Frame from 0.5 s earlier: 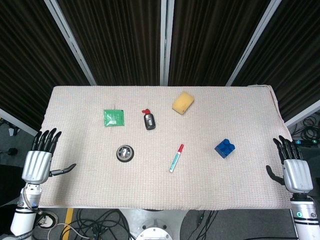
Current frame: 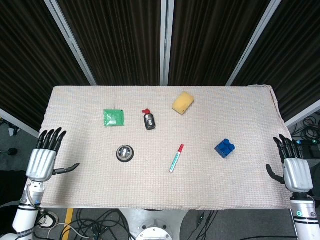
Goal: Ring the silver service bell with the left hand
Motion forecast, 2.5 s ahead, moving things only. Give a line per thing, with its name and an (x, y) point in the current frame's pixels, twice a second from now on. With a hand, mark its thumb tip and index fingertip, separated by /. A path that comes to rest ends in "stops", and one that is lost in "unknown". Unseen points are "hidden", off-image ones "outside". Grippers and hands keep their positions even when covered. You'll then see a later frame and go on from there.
left robot hand: (79, 164)/(66, 131) (115, 169)/(110, 136) (132, 181)/(131, 150) (130, 179)/(129, 149) (131, 178)/(130, 149) (133, 176)/(130, 147)

